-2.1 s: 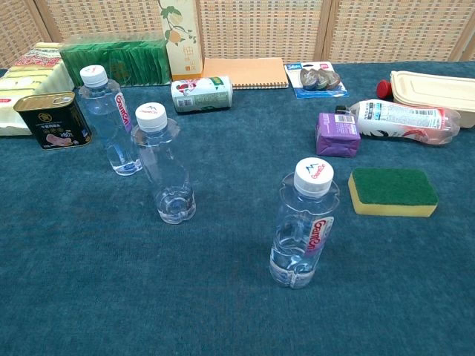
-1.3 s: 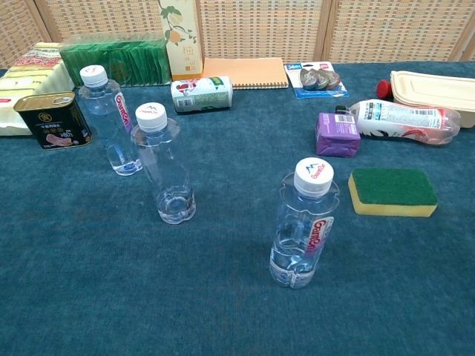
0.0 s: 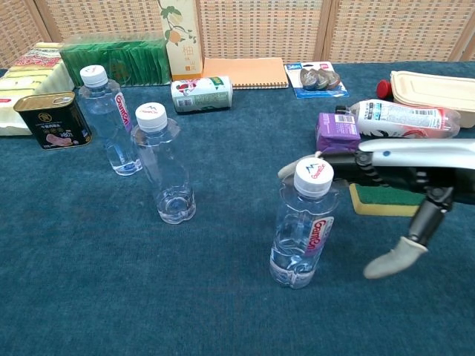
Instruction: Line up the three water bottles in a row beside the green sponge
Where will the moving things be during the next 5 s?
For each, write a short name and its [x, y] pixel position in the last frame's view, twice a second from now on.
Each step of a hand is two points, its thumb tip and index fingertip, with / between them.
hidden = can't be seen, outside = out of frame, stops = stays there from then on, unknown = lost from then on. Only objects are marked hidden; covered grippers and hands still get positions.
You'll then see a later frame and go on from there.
clear water bottle with white cap: [303, 225] [318, 240] [319, 188] [314, 134] [298, 148] [316, 151] [332, 156] [341, 157] stops
right robot hand: [366, 273]/[280, 175] [339, 264]/[292, 214] [331, 209]/[301, 154] [320, 150]/[301, 102] [303, 159]/[291, 125] [321, 161]/[307, 126] [337, 165]/[315, 126] [370, 156]/[332, 101] [410, 145]/[364, 69] outside outside

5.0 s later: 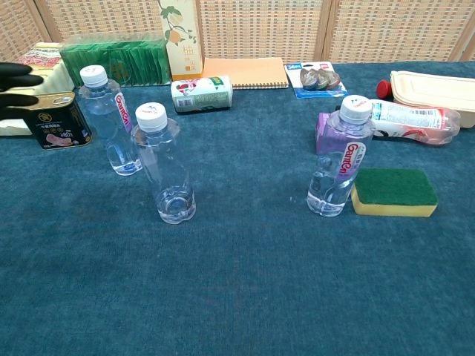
clear water bottle with white cap: [164, 164] [164, 164] [164, 164] [165, 171] [197, 151] [251, 142] [278, 151] [277, 158] [268, 159] [257, 159] [256, 160]
left robot hand: [0, 159]/[30, 69] [85, 186]/[112, 94] [171, 185]/[177, 108] [197, 179]/[206, 167] [229, 158]/[234, 152] [284, 152]/[285, 143] [309, 164]/[309, 151] [308, 174]/[307, 137] [290, 162]/[287, 88] [255, 128]/[252, 47] [228, 75]/[223, 12]

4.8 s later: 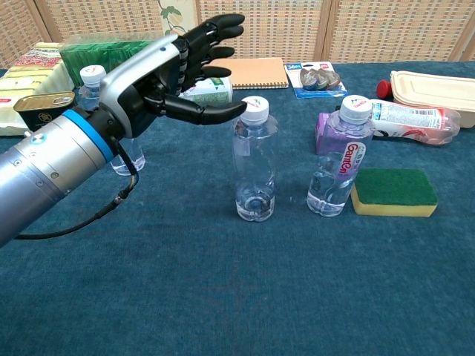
clear water bottle with white cap: [111, 122] [111, 122] [111, 122] [111, 122] [111, 122] [112, 122] [114, 119] [144, 140] [178, 159] [193, 169] [195, 171]
left robot hand: [246, 106]/[243, 18] [192, 14]/[182, 1] [33, 5]/[42, 0] [50, 72]/[53, 33] [101, 120]/[95, 62] [128, 121]/[127, 80] [137, 115]/[140, 108] [168, 140]/[174, 144] [203, 163]/[208, 163] [220, 174]/[223, 167] [219, 176]/[231, 164]

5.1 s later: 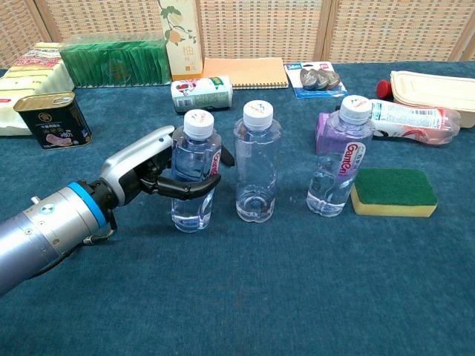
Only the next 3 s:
clear water bottle with white cap: [195, 171] [188, 171] [159, 168] stops
left robot hand: [219, 177]/[232, 163] [212, 182]/[223, 122] [183, 185]/[189, 116] [180, 204]/[189, 123] outside outside outside

